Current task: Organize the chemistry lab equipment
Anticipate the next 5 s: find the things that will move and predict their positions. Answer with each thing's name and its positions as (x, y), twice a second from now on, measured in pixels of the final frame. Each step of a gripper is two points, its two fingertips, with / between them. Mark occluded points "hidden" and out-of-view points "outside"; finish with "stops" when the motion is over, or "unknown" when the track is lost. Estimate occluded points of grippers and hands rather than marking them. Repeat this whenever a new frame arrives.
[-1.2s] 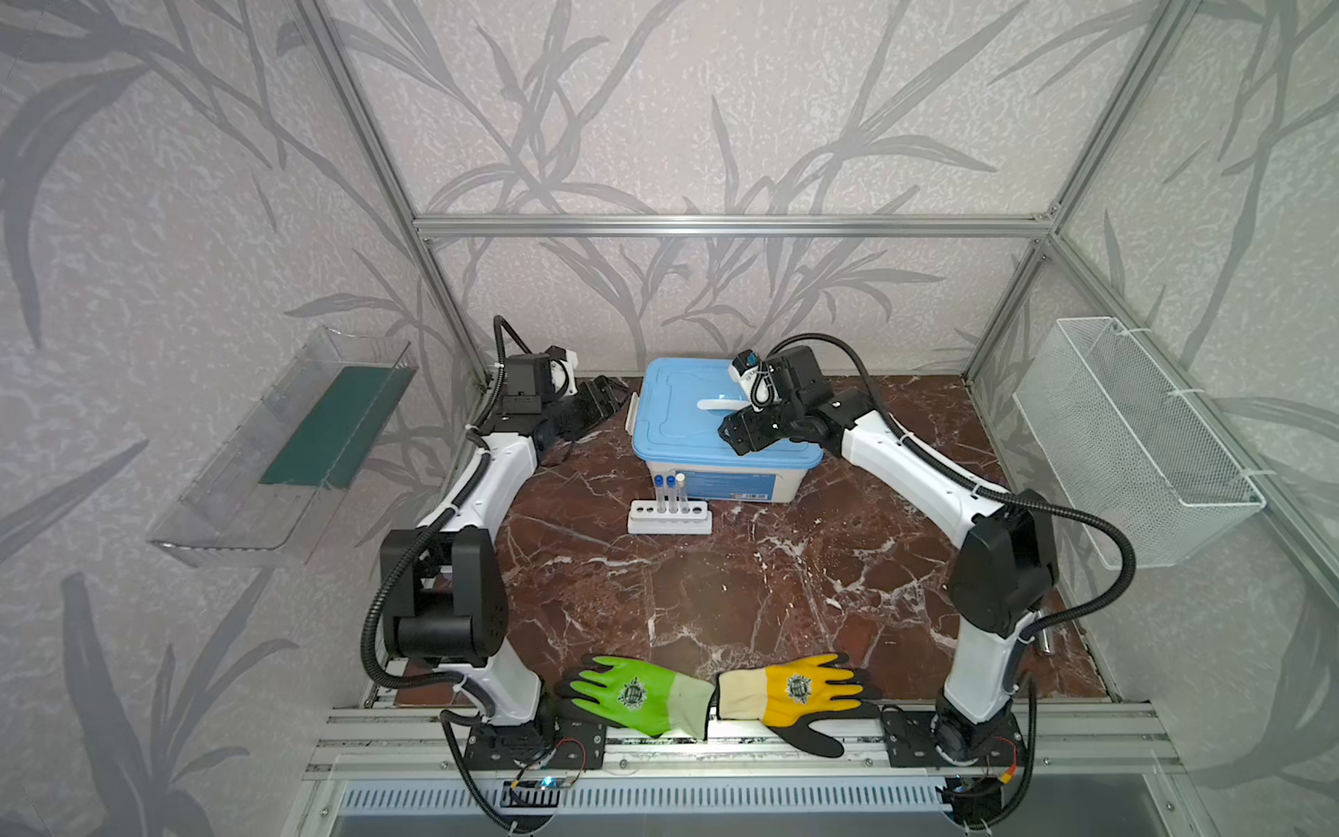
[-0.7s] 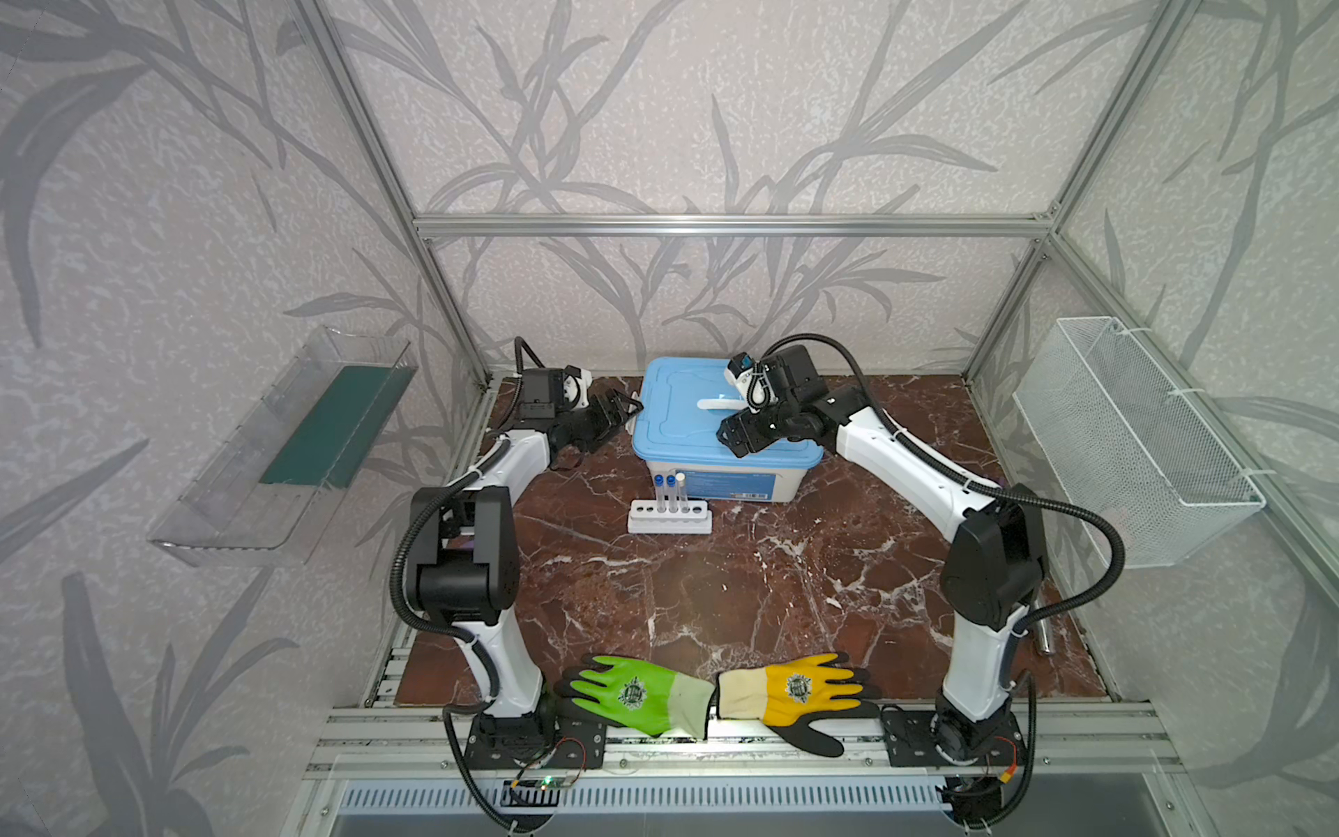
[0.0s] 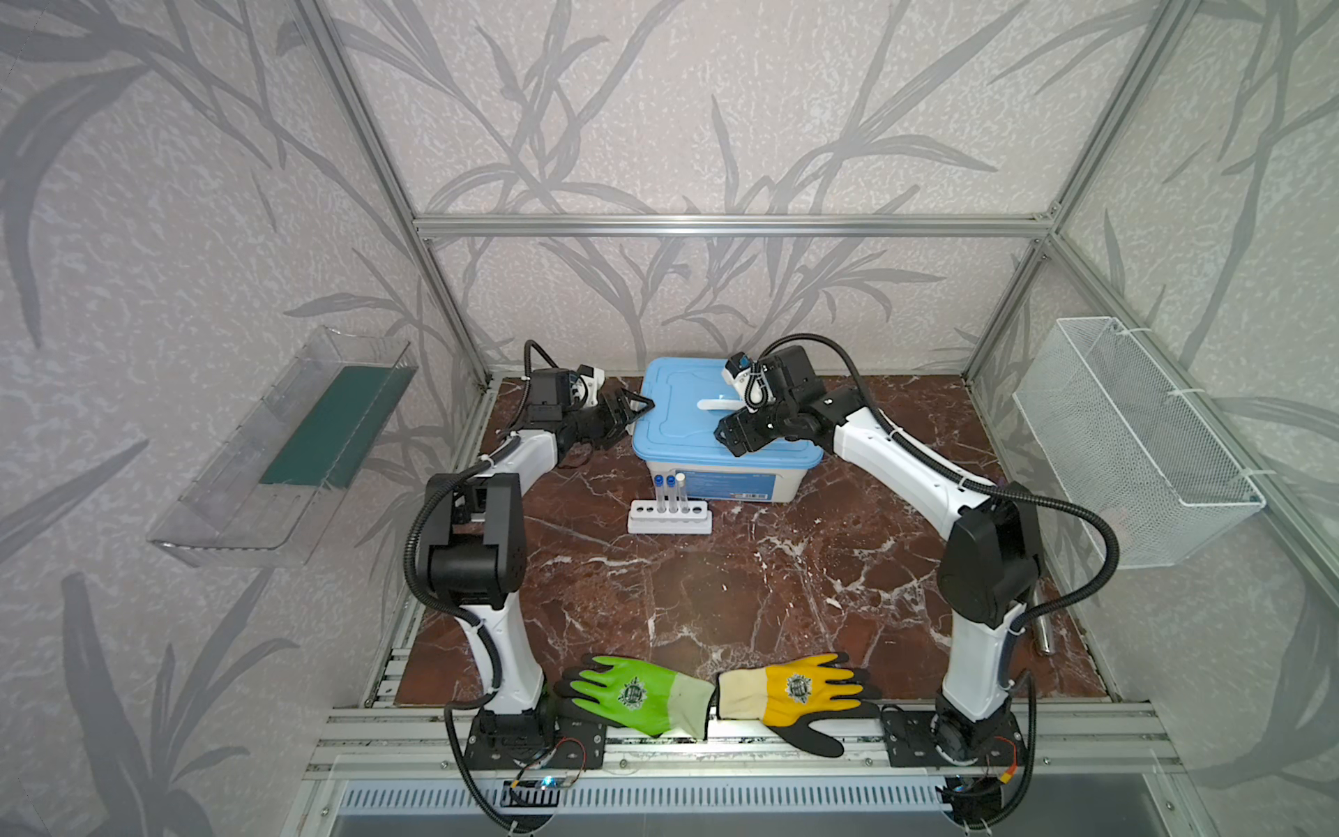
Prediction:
robot's left gripper: (636, 424)/(654, 404) (641, 416)/(654, 404) (642, 413)/(655, 404) (641, 411)/(655, 405) (645, 411)/(660, 407) (644, 411)/(661, 407) (644, 411)/(662, 407) (628, 368)/(658, 366) (573, 393)/(612, 391) (534, 450)/(586, 436) (497, 485)/(550, 465)
robot's right gripper: (715, 435)/(748, 417) (714, 433)/(746, 415) (713, 431)/(745, 414) (712, 430)/(744, 413) (712, 430)/(744, 414) (712, 430)/(744, 414) (712, 429)/(744, 414) (712, 426)/(746, 410) (740, 407)/(785, 385) (833, 436)/(890, 423) (887, 473)/(944, 478)

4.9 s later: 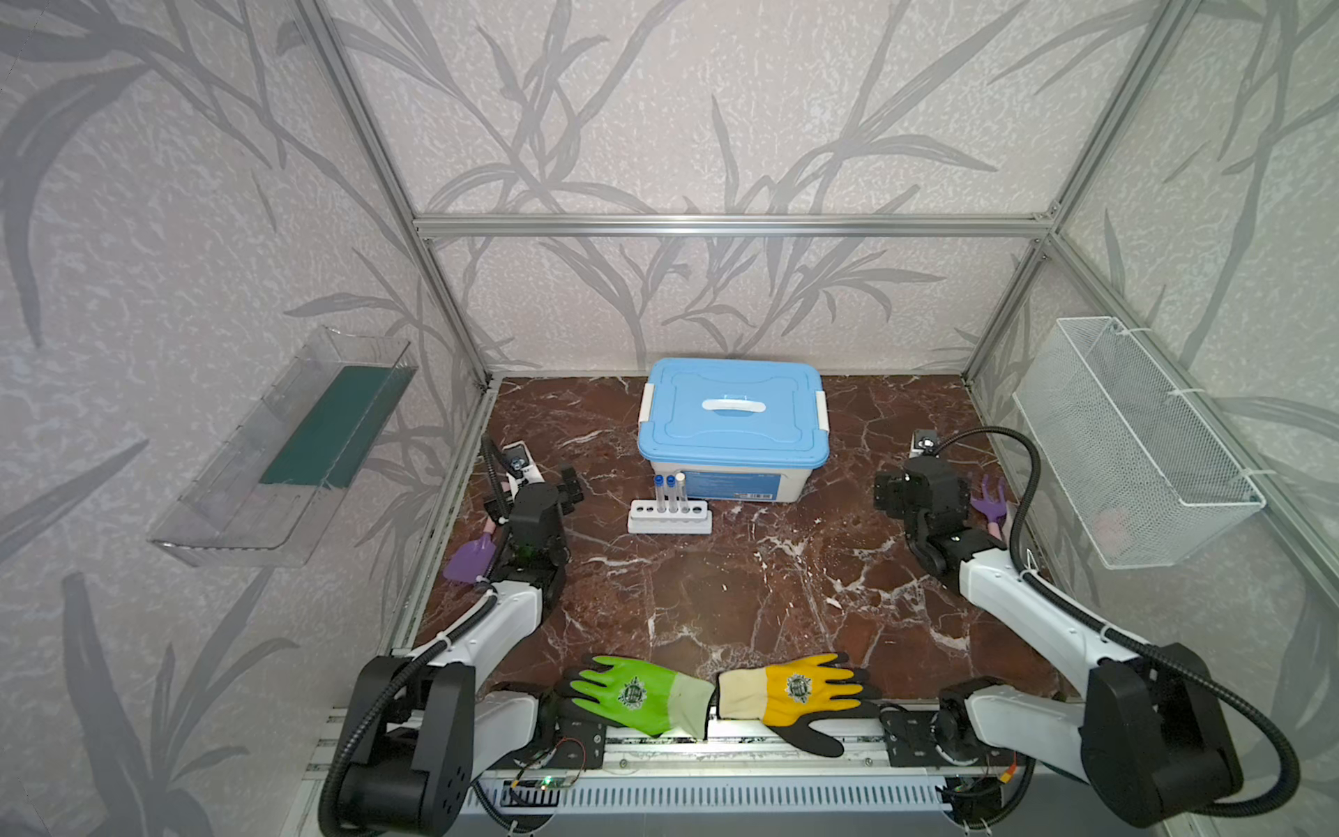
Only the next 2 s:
robot's left gripper: (499, 481)/(554, 462) (497, 510)/(549, 491) (517, 492)/(568, 481) stops
robot's right gripper: (889, 474)/(947, 478) (880, 495)/(934, 496) (870, 482)/(923, 482) stops

